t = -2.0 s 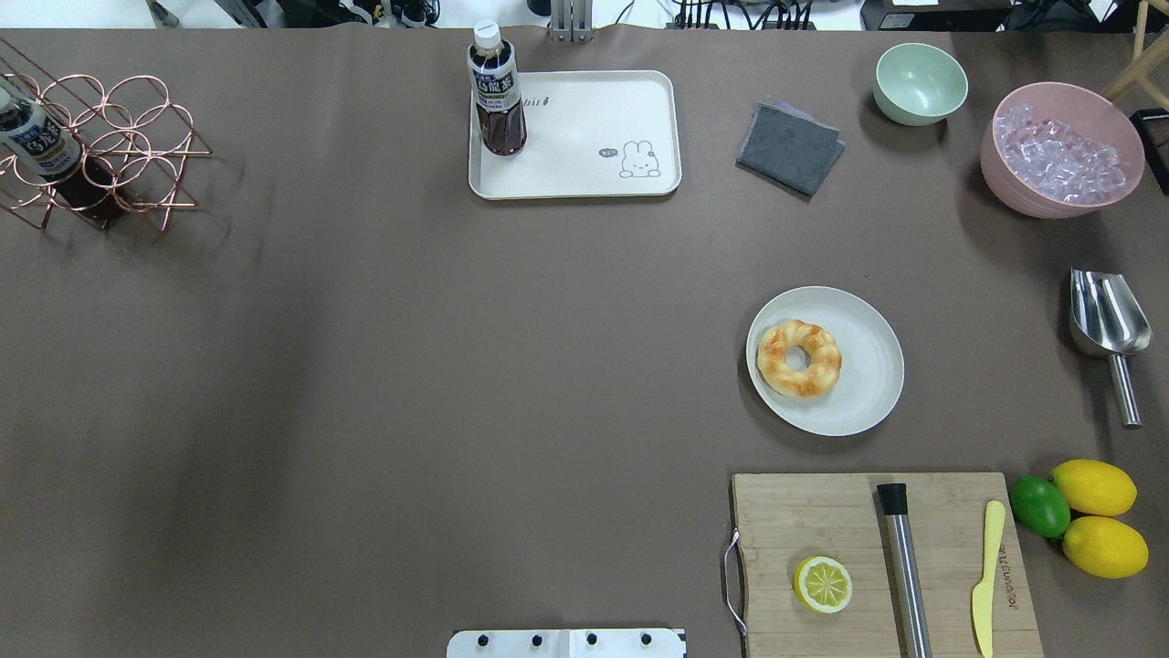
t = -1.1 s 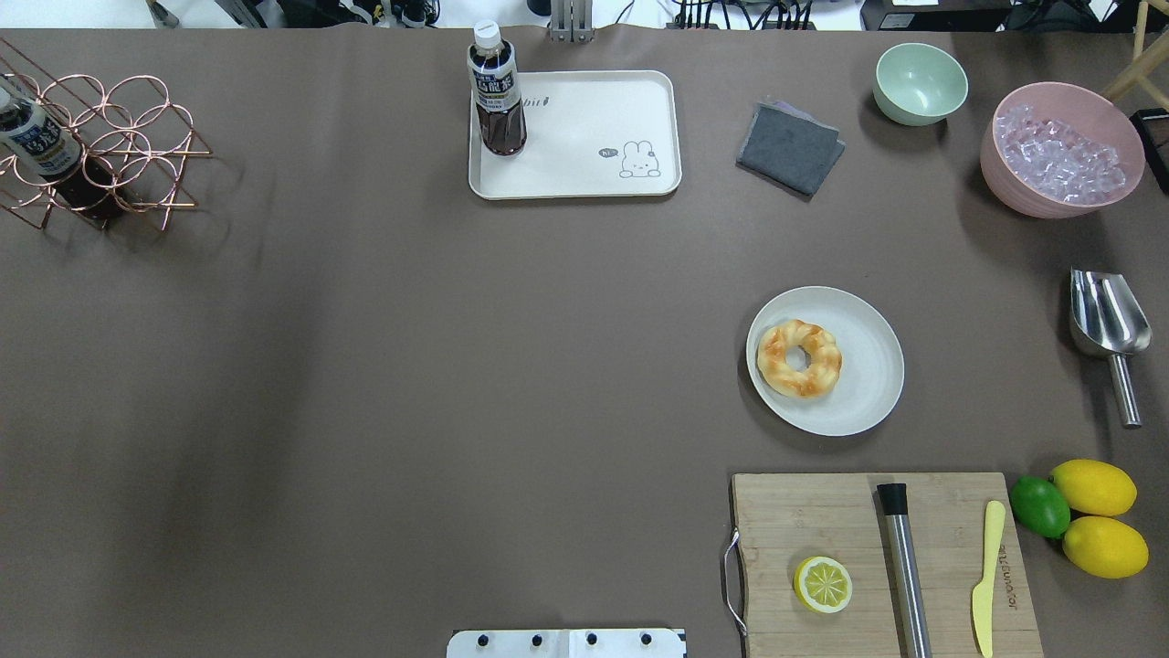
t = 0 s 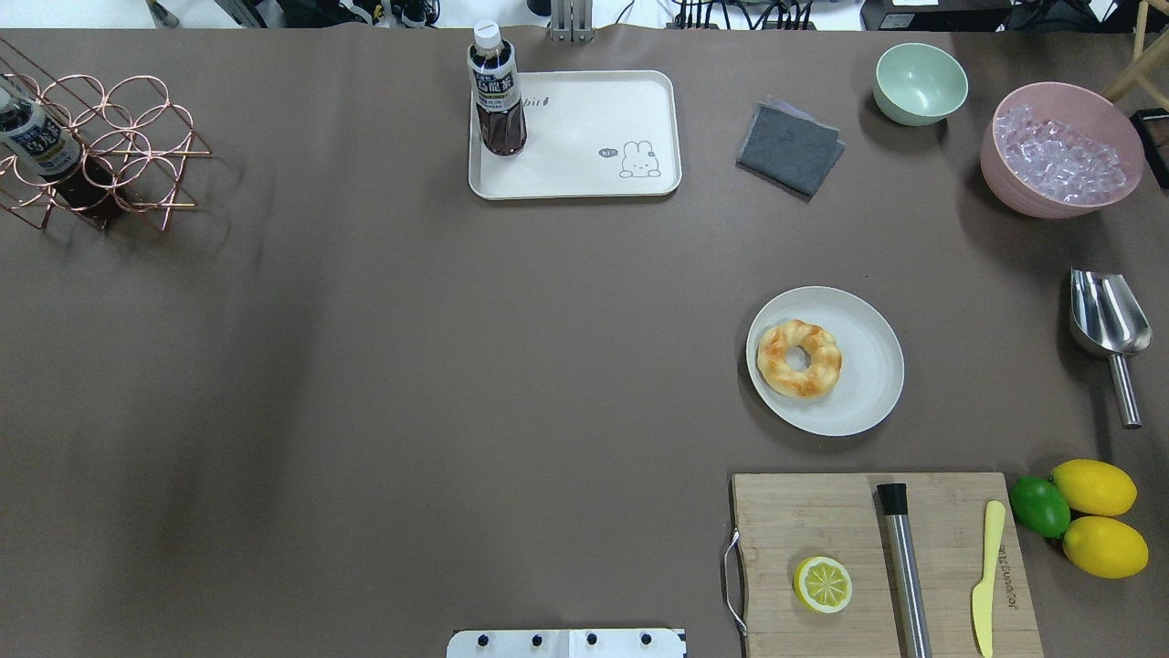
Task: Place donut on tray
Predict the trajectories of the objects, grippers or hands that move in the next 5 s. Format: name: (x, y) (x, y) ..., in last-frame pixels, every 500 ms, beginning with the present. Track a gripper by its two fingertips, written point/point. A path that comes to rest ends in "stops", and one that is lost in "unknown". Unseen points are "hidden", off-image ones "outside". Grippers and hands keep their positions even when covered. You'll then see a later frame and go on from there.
round white plate: (824, 360) (824, 360) (824, 360) (824, 360) (824, 360) (824, 360) (824, 360) (824, 360) (820, 359) (807, 351) (780, 318)
golden donut: (798, 358) (798, 358) (798, 358) (798, 358) (798, 358) (798, 358) (798, 358) (798, 358) (795, 357) (781, 349) (754, 317)
black robot gripper: outside outside outside outside outside (878, 328)/(874, 350) (862, 338)/(860, 360) (866, 337)/(864, 361) (872, 337)/(871, 358) (871, 336)/(870, 345) (851, 314)/(849, 322)

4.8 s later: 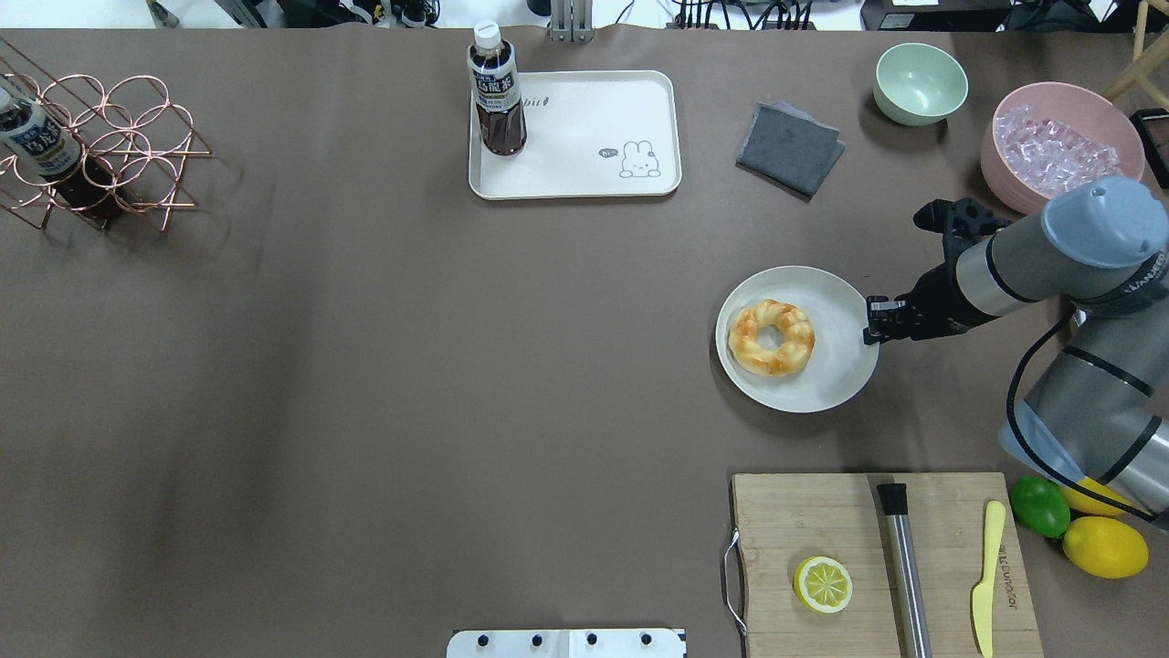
round white plate: (796, 338) (764, 297) (711, 245) (661, 194) (637, 163) (616, 136) (610, 116) (605, 112) (597, 118) stops
golden donut: (771, 338) (736, 295) (687, 242) (639, 191) (618, 162) (599, 134) (594, 114) (590, 109) stops
black robot gripper: (866, 329)/(864, 338) (835, 298)/(833, 305) (782, 249)/(780, 258) (730, 202)/(728, 211) (702, 173)/(701, 180) (680, 147)/(678, 154) (673, 125)/(671, 132) (661, 110)/(662, 124) (663, 97)/(669, 122) (726, 102)/(730, 127) (790, 107)/(791, 131)

